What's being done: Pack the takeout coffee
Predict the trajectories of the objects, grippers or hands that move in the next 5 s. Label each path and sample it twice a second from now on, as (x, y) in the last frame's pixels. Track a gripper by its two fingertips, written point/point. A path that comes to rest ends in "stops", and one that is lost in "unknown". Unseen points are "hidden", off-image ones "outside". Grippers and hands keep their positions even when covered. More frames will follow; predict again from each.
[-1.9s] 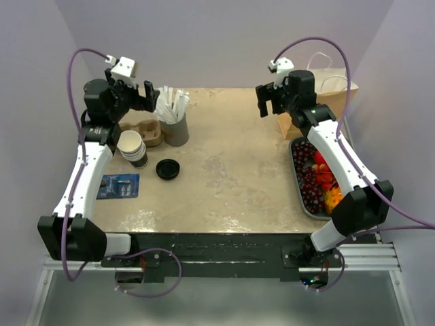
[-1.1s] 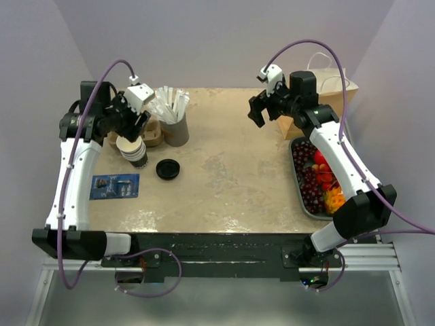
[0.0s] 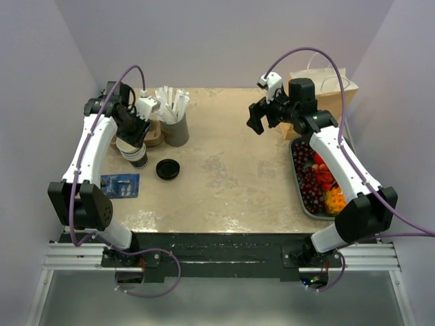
black paper coffee cup: (133, 147) (133, 147) (133, 147) (127, 142) (128, 140) (134, 141) (153, 132) (205, 152) (223, 174) (226, 171) (226, 169)
stack of paper cups: (135, 151) (135, 151) (135, 151) (138, 153) (141, 155) (144, 157) stops
robot's left gripper: (135, 142)/(142, 146) (137, 144)/(142, 147) (139, 146)/(139, 146) (132, 135)/(132, 135) (133, 138)/(133, 138) (140, 140)/(140, 140) (129, 124)/(129, 124) (202, 152)/(202, 152) (222, 174)/(222, 174) (225, 174)/(225, 174) (226, 169)/(226, 178)
robot's right gripper: (248, 123)/(266, 108) (248, 123)/(266, 108) (247, 123)/(265, 108) (245, 123)/(262, 109) (244, 123)/(261, 109) (244, 123)/(261, 109) (245, 122)/(263, 108) (269, 95)/(292, 89) (269, 98)/(293, 93) (267, 100)/(290, 95) (266, 103)/(288, 98)

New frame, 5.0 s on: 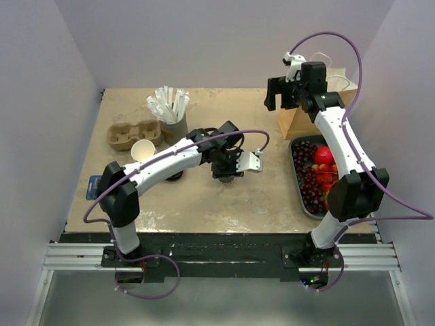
black plastic lid: (171, 169) (171, 169) (171, 169) (171, 169) (171, 169) (172, 168) (172, 166) (181, 162) (212, 149) (229, 154) (232, 161)
robot's left gripper: (227, 168)/(226, 178) (184, 137)/(189, 151) (173, 166)/(176, 174) (174, 171)/(177, 177) (175, 174)/(177, 179) (175, 175)/(177, 178) (176, 177)/(176, 177) (180, 165)/(180, 165) (214, 151)/(214, 151) (226, 160)/(226, 160) (228, 165)/(228, 165)
robot's right gripper: (266, 103)/(288, 98) (263, 99)/(285, 94) (258, 104)/(279, 99) (258, 105)/(279, 100) (258, 106)/(278, 101) (258, 106)/(278, 101) (257, 107)/(278, 102) (257, 107)/(278, 102) (257, 105)/(276, 97) (254, 139)/(269, 128) (251, 145)/(266, 134)

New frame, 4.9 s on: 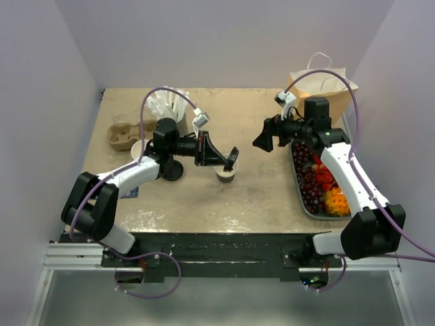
black plastic lid: (232, 159) (231, 166) (230, 166) (230, 166) (228, 166) (226, 167) (226, 167) (226, 167) (226, 167) (226, 166) (227, 156)
robot's left gripper: (228, 163)/(228, 163) (227, 170)/(227, 170) (226, 168)/(226, 168) (221, 164)/(221, 164) (219, 157)/(220, 159) (200, 136)/(205, 143) (180, 132)/(188, 138) (181, 132)/(188, 137) (183, 130)/(190, 136) (184, 130)/(190, 136) (183, 135)/(188, 142)
robot's right gripper: (253, 143)/(268, 133) (244, 149)/(259, 138) (244, 149)/(259, 139) (245, 149)/(260, 139) (247, 153)/(260, 139) (236, 176)/(233, 159) (233, 178)/(228, 168) (234, 178)/(232, 172) (233, 175)/(232, 172) (233, 174)/(233, 174) (226, 163)/(226, 163)

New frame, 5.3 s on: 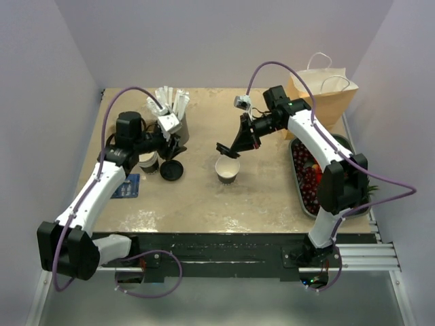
black paper coffee cup: (227, 169) (227, 169) (227, 169) (228, 170) (226, 171) (221, 176) stops
black plastic lid: (228, 150) (225, 162) (227, 165) (228, 166) (227, 166) (223, 169) stops
robot's left gripper: (181, 138)/(187, 148) (199, 142)/(204, 157) (218, 150)/(221, 165) (223, 151)/(225, 166) (225, 151)/(228, 166) (226, 152)/(229, 167) (226, 153)/(229, 168) (219, 152)/(222, 168) (213, 165)/(215, 181) (218, 170)/(218, 187) (220, 174)/(218, 192)
robot's right gripper: (229, 152)/(229, 152) (227, 159)/(227, 159) (230, 159)/(229, 159) (231, 158)/(231, 159) (231, 157)/(231, 157) (231, 156)/(232, 157) (232, 156)/(232, 156) (236, 138)/(237, 137) (223, 153)/(224, 152) stops

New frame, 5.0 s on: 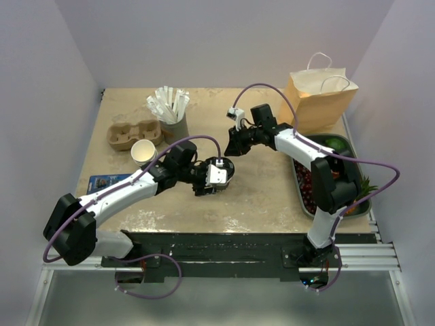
robot's left gripper: (220, 174)/(218, 192) (219, 174)/(218, 191) (219, 173)/(218, 190) (218, 174)/(218, 191) (218, 175)/(217, 191) (215, 178)/(215, 192) (214, 181)/(213, 193) (215, 176)/(215, 192) (200, 152)/(210, 164) (204, 165)/(213, 169) (207, 173)/(214, 177)
robot's right gripper: (224, 155)/(226, 154) (223, 158)/(224, 157) (224, 159)/(225, 158) (223, 159)/(224, 157) (222, 162)/(224, 160) (223, 161)/(225, 160) (223, 162)/(225, 160) (229, 156)/(233, 152) (230, 156)/(238, 151) (227, 165)/(234, 163) (224, 174)/(231, 173)

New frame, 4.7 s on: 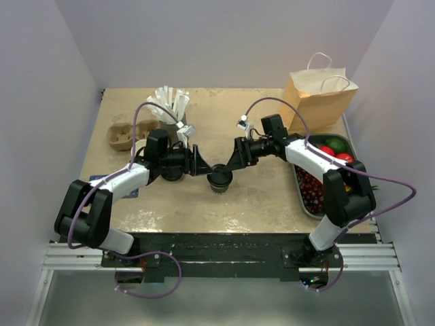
robot's left gripper: (206, 167)/(214, 171) (208, 176)/(214, 180) (211, 175)/(215, 179) (214, 172)/(216, 177) (211, 160)/(217, 167) (202, 174)/(211, 181) (204, 176)/(211, 185) (208, 179)/(215, 188) (210, 180)/(217, 187) (211, 178)/(219, 184) (212, 177)/(220, 184)
robot's right gripper: (225, 170)/(232, 168) (224, 175)/(230, 174) (223, 176)/(229, 176) (224, 175)/(229, 175) (223, 171)/(226, 170) stops

